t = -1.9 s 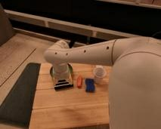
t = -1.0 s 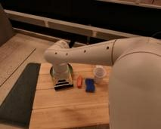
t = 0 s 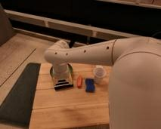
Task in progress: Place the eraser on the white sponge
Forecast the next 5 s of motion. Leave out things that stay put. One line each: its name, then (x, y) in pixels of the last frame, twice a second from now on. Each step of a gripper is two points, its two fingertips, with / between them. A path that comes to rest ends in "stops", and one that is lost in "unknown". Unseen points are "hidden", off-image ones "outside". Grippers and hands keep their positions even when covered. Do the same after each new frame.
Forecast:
robot's right gripper: (56, 85)/(71, 83) (56, 85)/(72, 83) (60, 82)/(75, 77) (64, 80)/(74, 71) (65, 80)/(74, 69) (64, 83)/(69, 70) (68, 87)/(72, 73) (72, 85)/(77, 73) (70, 85)/(74, 74) (69, 85)/(72, 74) (69, 88)/(71, 77)

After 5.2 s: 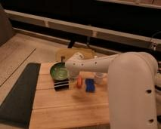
black eraser with white stripes: (64, 85) (64, 85) (64, 85) (64, 85) (64, 85) (64, 85) (66, 84) (68, 83) (71, 83) (73, 83) (76, 84)
robot's right gripper: (70, 89)/(72, 77) (69, 89)/(71, 78) (69, 89)/(71, 78) (68, 89)/(70, 78) (67, 89)/(69, 78) (66, 88)/(68, 81) (68, 82)/(69, 81) (72, 82)/(72, 81) (73, 81)/(73, 80) (76, 79)/(77, 78) (77, 84)/(78, 83)

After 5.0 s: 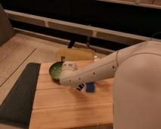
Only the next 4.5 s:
black eraser with white stripes: (76, 84) (79, 84) (82, 85) (86, 84) (89, 84) (91, 84) stops
robot's right gripper: (77, 84)/(78, 83) (80, 85)/(81, 84) (83, 85)/(84, 84) (88, 84)/(88, 83) (91, 83)/(92, 82) (92, 84)/(92, 83) (93, 86)/(94, 85) (93, 85)/(94, 85) (90, 88)/(95, 83) (86, 90)/(98, 81)

